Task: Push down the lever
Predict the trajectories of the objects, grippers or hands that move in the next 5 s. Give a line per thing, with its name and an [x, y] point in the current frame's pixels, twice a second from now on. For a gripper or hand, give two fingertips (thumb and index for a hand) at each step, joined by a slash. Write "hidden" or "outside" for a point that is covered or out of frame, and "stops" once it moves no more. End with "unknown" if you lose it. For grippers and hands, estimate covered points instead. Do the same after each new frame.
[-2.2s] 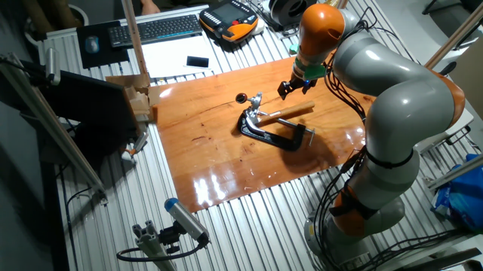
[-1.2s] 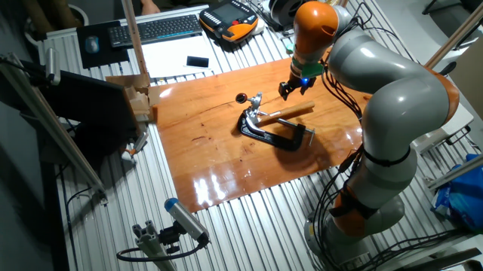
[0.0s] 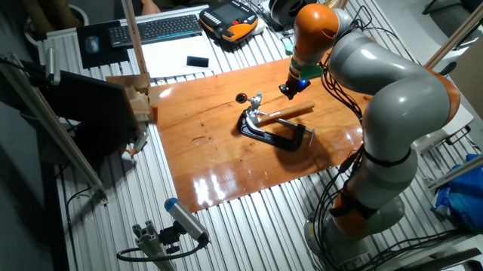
human hand: [158, 11]/[152, 14] [158, 11]/[152, 14] [158, 11]/[152, 14] [158, 11]/[152, 14] [158, 11]/[152, 14] [158, 11]/[152, 14] [159, 11]/[153, 14] [159, 11]/[153, 14] [160, 11]/[154, 14] [164, 6]/[158, 12] [168, 7]/[161, 12]
gripper: [288, 98]/[288, 98] [285, 98]/[285, 98] [280, 99]/[280, 99] [278, 99]/[278, 99] [273, 101]/[273, 101] [270, 102]/[270, 102] [267, 104]/[267, 104] [264, 106]/[264, 106] [262, 106]/[262, 106] [258, 107]/[258, 107] [257, 105]/[257, 105]

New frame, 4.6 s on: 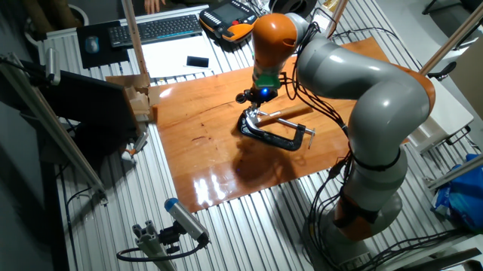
gripper: [258, 106]/[258, 106] [257, 105]/[257, 105] [257, 105]/[257, 105] [257, 105]/[257, 105] [257, 105]/[257, 105] [257, 105]/[257, 105] [255, 106]/[255, 106] [249, 105]/[249, 105] [243, 106]/[243, 106] stops

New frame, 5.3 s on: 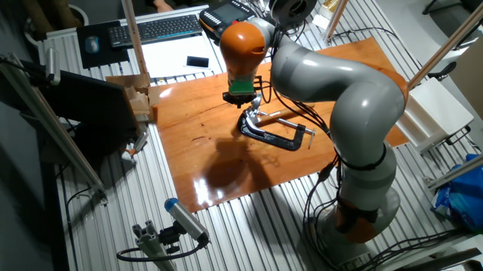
metal lever with black knob: [245, 99] [245, 99] [245, 99] [245, 98] [246, 96] [246, 94] [247, 92] [248, 90] [249, 88] stops
gripper: [239, 106]/[239, 106] [237, 106]/[237, 106] [237, 105]/[237, 105] [237, 104]/[237, 104] [239, 101]/[239, 101] [241, 98]/[241, 98] [242, 95]/[242, 95] [244, 91]/[244, 91] [245, 89]/[245, 89] [246, 86]/[246, 86] [248, 83]/[248, 83]

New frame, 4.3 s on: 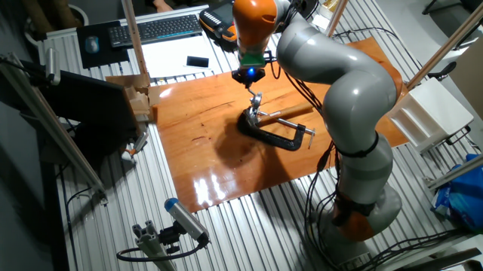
gripper: [246, 87]/[246, 87] [247, 85]/[247, 85] [249, 82]/[249, 82] [251, 79]/[251, 79] [252, 78]/[252, 78] stops

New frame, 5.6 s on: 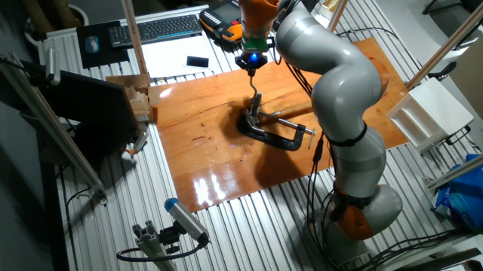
gripper: [249, 74]/[249, 74] [251, 71]/[251, 71] [251, 71]/[251, 71] [251, 71]/[251, 71] [251, 71]/[251, 71] [251, 71]/[251, 71] [251, 71]/[251, 71] [248, 70]/[248, 70] [252, 66]/[252, 66] [252, 64]/[252, 64] [254, 61]/[254, 61]

